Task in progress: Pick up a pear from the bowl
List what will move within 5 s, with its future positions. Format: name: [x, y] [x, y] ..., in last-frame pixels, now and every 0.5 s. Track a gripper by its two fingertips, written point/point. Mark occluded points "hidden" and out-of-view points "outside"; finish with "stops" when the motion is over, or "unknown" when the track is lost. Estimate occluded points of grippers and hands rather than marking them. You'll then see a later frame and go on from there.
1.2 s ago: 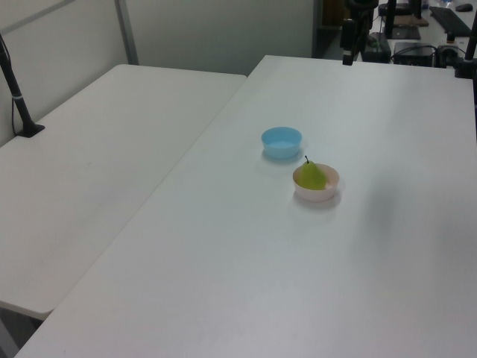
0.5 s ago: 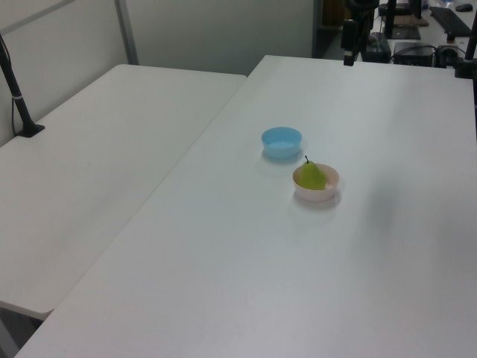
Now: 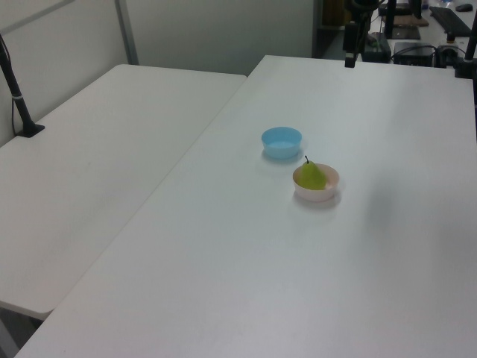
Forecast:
green pear: [312, 177] [312, 177] [312, 177] [312, 177] [312, 177] [311, 178] [310, 179] [309, 176] [312, 158] [322, 133] [334, 116]
black robot gripper: [350, 66]/[354, 60] [340, 96]/[343, 81] [328, 139]/[328, 123] [322, 163]/[320, 146] [318, 177]/[315, 160] [315, 182]/[312, 167] [313, 185]/[311, 172] [313, 183]/[311, 169] [317, 164]/[315, 151] [325, 140]/[326, 128] [334, 122]/[337, 112]

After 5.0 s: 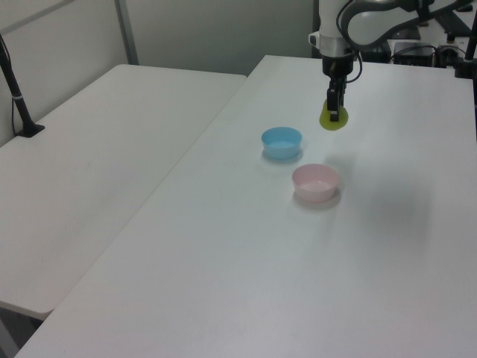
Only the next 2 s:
green pear: [334, 115] [335, 132] [335, 136] stops
black robot gripper: [334, 121]/[337, 111] [335, 137]/[338, 127] [333, 139]/[338, 127] [332, 121]/[337, 108] [337, 100]/[344, 88]

